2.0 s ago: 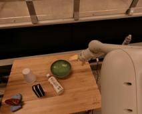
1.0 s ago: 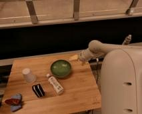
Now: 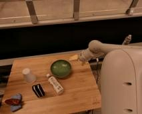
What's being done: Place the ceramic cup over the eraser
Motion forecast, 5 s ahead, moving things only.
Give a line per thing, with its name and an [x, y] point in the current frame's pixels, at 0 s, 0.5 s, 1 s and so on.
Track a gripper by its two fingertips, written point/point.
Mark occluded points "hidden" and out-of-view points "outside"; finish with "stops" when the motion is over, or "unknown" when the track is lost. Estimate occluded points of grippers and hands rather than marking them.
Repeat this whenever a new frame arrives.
robot's right gripper: [70, 62]/[80, 65] [67, 59]/[79, 61] [57, 56]/[69, 55] [51, 58]/[63, 54] [40, 59]/[51, 55] [37, 59]/[49, 55] [37, 60]/[48, 55] [34, 60]/[46, 54] [28, 61]/[39, 54] [22, 65]/[33, 57] [25, 69]/[36, 62]

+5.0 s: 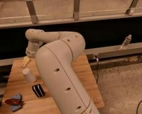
robot's right gripper: [25, 69]/[36, 62] [25, 70]/[36, 63] [23, 70]/[34, 63] [24, 71]/[34, 62] [24, 73]/[34, 64] [22, 74]/[33, 65] [19, 79]/[30, 69] [19, 80]/[30, 71] [22, 81]/[33, 72] [21, 81]/[32, 73] [24, 80]/[30, 76]

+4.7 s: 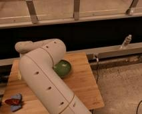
white ceramic cup: hidden hidden [30, 76] [32, 73] [39, 70] [45, 67] [49, 62] [50, 58] [47, 63] [45, 69] [41, 73]
robot's right gripper: [22, 81]/[31, 74] [26, 79]/[28, 77] [28, 75]/[29, 75] [30, 72]/[31, 71] [37, 68]/[38, 68] [44, 65]/[45, 65] [50, 61]/[50, 60] [49, 56]/[50, 55] [46, 60]/[47, 60] [45, 65]/[46, 65] [40, 71]/[41, 70]

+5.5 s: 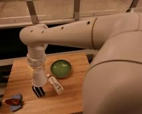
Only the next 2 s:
white ceramic cup: [39, 77] [39, 77] [39, 79] [39, 81] [39, 83]
robot's right gripper: [38, 75]/[39, 74] [37, 74]/[38, 74] [40, 73]/[41, 73] [38, 74]/[39, 74] [38, 79]/[39, 78]

